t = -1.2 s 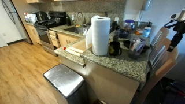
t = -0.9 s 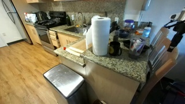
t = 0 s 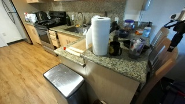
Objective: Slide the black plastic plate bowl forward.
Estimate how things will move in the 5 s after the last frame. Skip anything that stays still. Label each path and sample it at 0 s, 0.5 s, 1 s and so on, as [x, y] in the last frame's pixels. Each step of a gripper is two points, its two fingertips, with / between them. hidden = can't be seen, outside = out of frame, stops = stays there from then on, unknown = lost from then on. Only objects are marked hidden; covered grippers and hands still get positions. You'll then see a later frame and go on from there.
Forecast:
gripper: [170, 47]/[169, 51] [180, 42]/[175, 42] outside/[180, 38] [169, 32]/[163, 28] [165, 29]/[159, 25] [153, 34]/[145, 31] [152, 38]/[144, 35] [150, 41]/[143, 38] [151, 47]/[142, 45] [151, 47]/[141, 45] [148, 48]/[142, 47]

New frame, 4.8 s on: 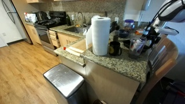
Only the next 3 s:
black plastic plate bowl: [136, 46] [135, 45] [133, 44] [130, 40] stops
gripper: [150, 47]/[142, 46] [147, 48]/[143, 47] [144, 45]/[143, 45] [139, 37]/[138, 37] [137, 32]/[136, 32] [135, 33]/[133, 30] [135, 33]/[133, 30]

